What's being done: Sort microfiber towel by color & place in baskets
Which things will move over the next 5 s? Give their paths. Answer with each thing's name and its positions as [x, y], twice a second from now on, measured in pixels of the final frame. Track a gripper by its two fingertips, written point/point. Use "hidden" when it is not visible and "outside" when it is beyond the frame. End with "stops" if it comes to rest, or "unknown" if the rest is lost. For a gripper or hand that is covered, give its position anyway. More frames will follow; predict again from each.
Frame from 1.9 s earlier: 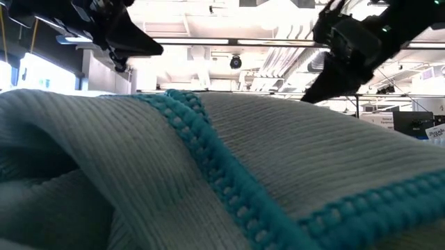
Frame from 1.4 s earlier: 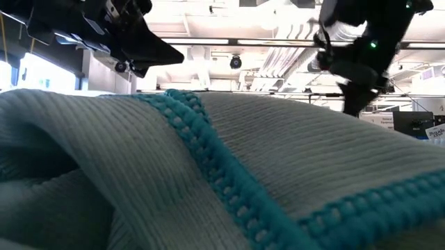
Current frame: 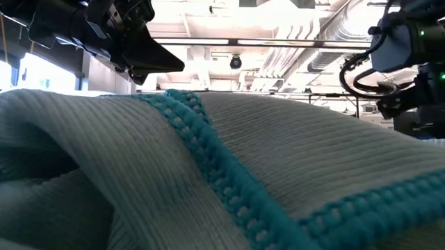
light blue microfiber towel: hidden [430, 146] [336, 94] [251, 49] [226, 66] [224, 97] hidden hidden hidden hidden hidden
robot's left gripper: [183, 67]/[183, 67] [183, 68]/[183, 68] [183, 69]/[183, 69] [175, 81]/[175, 81] [173, 82]/[173, 82] [172, 83]/[172, 83] [172, 84]/[172, 84] [172, 84]/[172, 84] [171, 87]/[171, 87] [170, 88]/[170, 88] [167, 94]/[167, 94]
robot's right gripper: outside [385, 163]/[386, 163] [316, 65]/[316, 65] [258, 1]/[258, 1] [222, 23]/[222, 23] [230, 89]/[230, 89] [217, 116]/[219, 117] [217, 118]/[225, 120] [220, 104]/[230, 107] [233, 102]/[237, 102] [279, 82]/[280, 82]

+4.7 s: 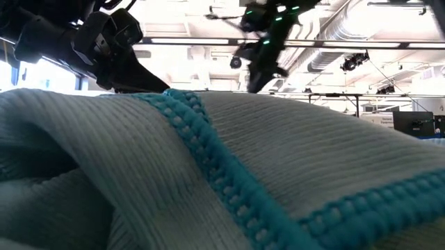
gray waffle towel: hidden hidden hidden hidden hidden hidden hidden hidden hidden [233, 108] [181, 68]
robot's left gripper: [168, 91]/[168, 91] [167, 94]/[167, 94] [167, 94]/[167, 94] [169, 94]/[169, 94] [171, 91]/[172, 90] [209, 72]/[212, 65] [242, 119]/[247, 117] [242, 159]/[247, 161] [243, 167]/[243, 167] [233, 77]/[233, 77] [180, 26]/[180, 26]
robot's right gripper: [249, 94]/[252, 95] [304, 77]/[305, 77] [337, 97]/[338, 98] [349, 113]/[349, 113] [351, 109]/[351, 109] [351, 126]/[351, 126] [352, 135]/[352, 135] [351, 134]/[351, 134] [348, 132]/[348, 132] stops

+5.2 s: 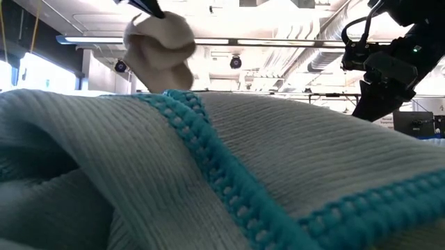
gray waffle towel: [161, 53] [126, 55] [106, 60] hidden hidden hidden hidden hidden hidden hidden hidden
robot's left gripper: [162, 18]/[162, 18] [125, 17]/[125, 17] [104, 50]/[104, 50] [101, 93]/[101, 93] [97, 110]/[98, 110] [97, 108]/[106, 110] [100, 92]/[110, 92] [113, 71]/[121, 67] [123, 57]/[129, 51] [132, 56]/[134, 46] [140, 59]/[141, 47]
robot's right gripper: [347, 132]/[347, 132] [346, 131]/[346, 131] [344, 130]/[344, 130] [343, 129]/[343, 129] [342, 128]/[342, 128] [342, 128]/[342, 128] [342, 128]/[342, 128] [331, 115]/[331, 115] [326, 120]/[326, 120] [320, 106]/[327, 106] [333, 124]/[348, 124]

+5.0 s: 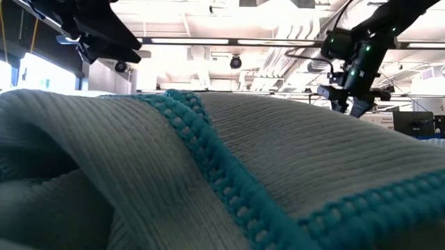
light blue microfiber towel: hidden hidden hidden [349, 115] [327, 96] [289, 73] [265, 61] hidden hidden hidden hidden
robot's left gripper: [140, 59]/[141, 47] [145, 64]/[145, 52] [145, 64]/[145, 52] [142, 70]/[142, 59] [143, 70]/[144, 61] [143, 69]/[144, 61] [143, 70]/[145, 62] [142, 71]/[143, 64] [142, 72]/[143, 64] [142, 81]/[143, 74] [143, 88]/[145, 82]
robot's right gripper: [333, 124]/[348, 124] [343, 156]/[357, 152] [350, 149]/[351, 149] [350, 114]/[350, 114] [329, 82]/[329, 83] [299, 43]/[299, 43] [252, 45]/[252, 45] [233, 73]/[233, 73] [227, 108]/[228, 108] [220, 119]/[222, 119] [217, 106]/[227, 110]

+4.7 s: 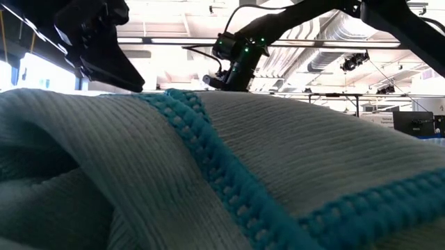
light blue towel with teal trim: [216, 177] [216, 177] [216, 177] [216, 177] [216, 177] [216, 177] [216, 176] [216, 174] [218, 177] [210, 103] [224, 38]
robot's left gripper: [142, 89]/[143, 83] [147, 83]/[149, 76] [153, 74]/[156, 64] [151, 73]/[152, 61] [154, 75]/[156, 63] [184, 68]/[190, 56] [213, 86]/[221, 67] [187, 203]/[192, 212] [197, 157]/[198, 157] outside outside
robot's right gripper: [219, 117]/[224, 119] [221, 97]/[230, 100] [229, 81]/[233, 82] [222, 75]/[222, 75] [268, 93]/[268, 93] [320, 116]/[320, 116] [330, 112]/[330, 112] [342, 111]/[342, 111] [342, 110]/[342, 110] [342, 125]/[342, 125] [339, 140]/[339, 140]

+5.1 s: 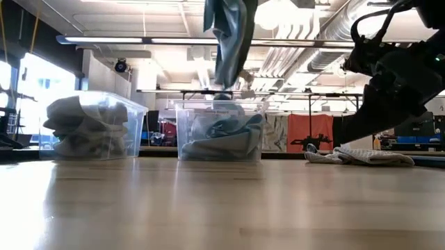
light blue towel with teal trim: [230, 29] [218, 53] [216, 99] [217, 111] [218, 123] [219, 128] stops
light blue microfiber towel: [225, 124] [225, 124] [225, 126] [226, 129] [226, 132] stops
robot's left gripper: outside [214, 10]/[214, 10] [224, 68]/[224, 68] [228, 103]/[228, 103] [230, 134]/[230, 134] [230, 142]/[230, 142] [236, 130]/[239, 129] [235, 128]/[242, 125] [223, 90]/[230, 87] [230, 77]/[236, 76] [217, 59]/[220, 54]
robot's right gripper: [339, 142]/[339, 142] [339, 142]/[339, 142] [338, 142]/[338, 142] [339, 142]/[339, 142] [339, 142]/[339, 142] [340, 143]/[340, 143] [345, 145]/[345, 145] [350, 144]/[350, 144] [349, 144]/[349, 144] [343, 138]/[343, 138] [327, 130]/[327, 130]

